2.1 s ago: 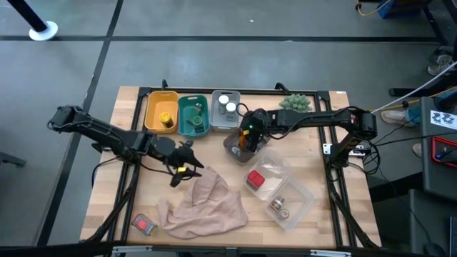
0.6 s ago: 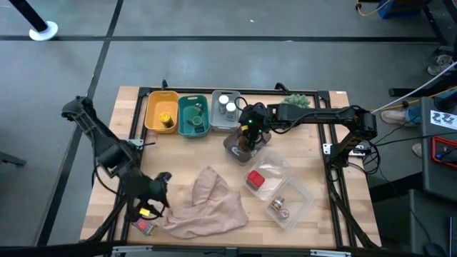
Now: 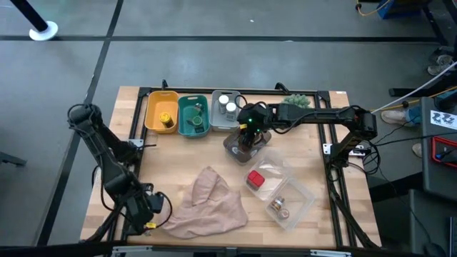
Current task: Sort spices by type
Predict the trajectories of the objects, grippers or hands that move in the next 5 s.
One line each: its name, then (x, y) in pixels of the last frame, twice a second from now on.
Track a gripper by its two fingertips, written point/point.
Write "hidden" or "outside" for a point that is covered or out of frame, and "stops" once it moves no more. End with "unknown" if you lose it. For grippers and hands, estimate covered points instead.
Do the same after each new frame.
robot's left gripper: (148, 214)/(146, 223) (150, 215)/(147, 223) (149, 216)/(146, 224) (150, 215)/(146, 224) (150, 216)/(146, 224) (147, 217)/(145, 225) (145, 221)/(142, 230) (146, 225)/(142, 233) (143, 226)/(137, 238) (146, 224)/(140, 238) (145, 218)/(139, 231)

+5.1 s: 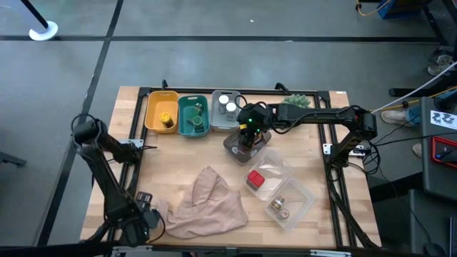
robot's left gripper: (145, 216)/(140, 229) (143, 214)/(138, 227) (147, 212)/(143, 225) (146, 212)/(143, 225) (148, 213)/(147, 222) (152, 212)/(151, 221) (164, 202)/(165, 211) (199, 184)/(200, 192) (217, 171)/(217, 179) (219, 173)/(219, 182) (221, 175)/(221, 183)
robot's right gripper: (239, 132)/(243, 125) (239, 132)/(243, 125) (239, 132)/(243, 125) (239, 132)/(243, 125) (239, 132)/(243, 125) (237, 131)/(240, 124) (231, 132)/(234, 125) (231, 160)/(231, 152) (231, 176)/(230, 169) (227, 175)/(226, 167) (227, 175)/(226, 167)

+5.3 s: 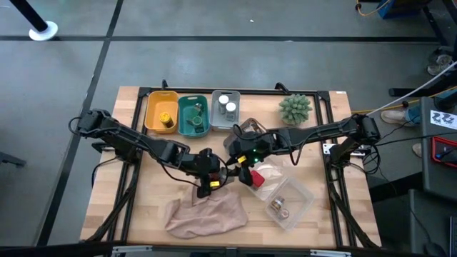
red-lidded spice tin: (221, 178) (221, 178) (221, 179) (221, 179) (218, 182) (216, 186) (218, 184) (220, 184) (223, 183) (231, 182) (239, 180)
robot's left gripper: (221, 175)/(221, 183) (222, 175)/(222, 183) (222, 175)/(222, 184) (223, 176)/(222, 184) (218, 181)/(218, 190) (216, 185)/(215, 193) (216, 182)/(216, 190) (219, 181)/(219, 189) (221, 180)/(222, 189) (227, 178)/(228, 186) (244, 171)/(245, 179)
robot's right gripper: (226, 175)/(226, 166) (228, 180)/(226, 169) (229, 186)/(227, 176) (229, 186)/(227, 176) (227, 187)/(226, 177) (232, 192)/(230, 182) (230, 194)/(227, 183) (234, 201)/(231, 189) (237, 202)/(233, 191) (250, 196)/(248, 185) (265, 177)/(263, 164)

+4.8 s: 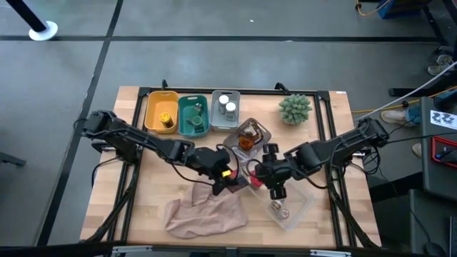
red-lidded spice tin: (236, 181) (245, 179) (254, 178) (256, 167) (258, 156) (258, 157) (257, 157) (257, 159) (257, 162) (257, 164) (258, 167)
robot's left gripper: (236, 176)/(238, 183) (251, 168)/(252, 175) (253, 173)/(255, 176) (255, 161)/(257, 159) (258, 158)/(258, 156) (258, 161)/(258, 159) (257, 161)/(257, 159) (257, 163)/(257, 161) (257, 165)/(256, 164) (259, 163)/(255, 166) (260, 148)/(255, 155)
robot's right gripper: (260, 181)/(259, 168) (263, 171)/(262, 158) (266, 182)/(262, 170) (267, 183)/(265, 173) (261, 175)/(260, 169) (261, 174)/(261, 168) (262, 169)/(262, 166) (261, 166)/(260, 162) (259, 163)/(259, 159) (259, 166)/(259, 161) (272, 167)/(273, 159)

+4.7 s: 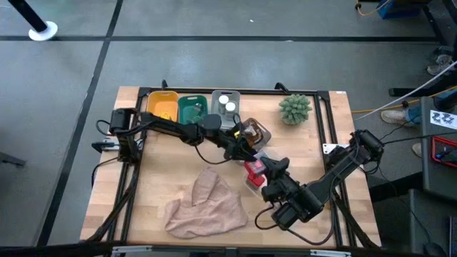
red-lidded spice tin: (257, 166) (259, 169) (261, 172) (262, 174) (260, 175) (258, 176) (257, 176) (261, 170) (267, 166) stops
robot's left gripper: (259, 158)/(256, 162) (260, 152)/(253, 162) (262, 160)/(256, 175) (260, 163)/(255, 177) (260, 167)/(254, 181) (258, 169)/(253, 181) (258, 170)/(253, 180) (262, 163)/(258, 173) (266, 157)/(262, 167) (270, 163)/(267, 172) (270, 161)/(268, 170)
robot's right gripper: (261, 166)/(261, 160) (274, 168)/(277, 159) (271, 172)/(275, 164) (265, 177)/(270, 168) (261, 176)/(266, 167) (257, 179)/(262, 170) (255, 180)/(261, 169) (265, 176)/(270, 164) (280, 181)/(283, 168) (285, 183)/(288, 170) (291, 164)/(295, 149)

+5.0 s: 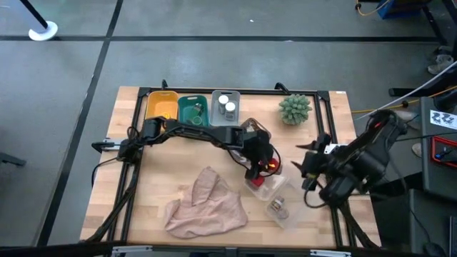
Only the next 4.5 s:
robot's left gripper: (270, 161)/(268, 170) (265, 162)/(264, 171) (267, 163)/(266, 174) (269, 155)/(268, 168) (246, 131)/(244, 146) (195, 125)/(195, 139) (186, 137)/(184, 150) (186, 143)/(183, 157) stops
robot's right gripper: (291, 164)/(295, 149) (299, 145)/(305, 131) (301, 142)/(307, 129) (302, 142)/(308, 129) (309, 127)/(316, 117) (304, 136)/(307, 126) (294, 146)/(297, 134) (282, 152)/(283, 141) (285, 148)/(287, 138) (287, 148)/(288, 138)

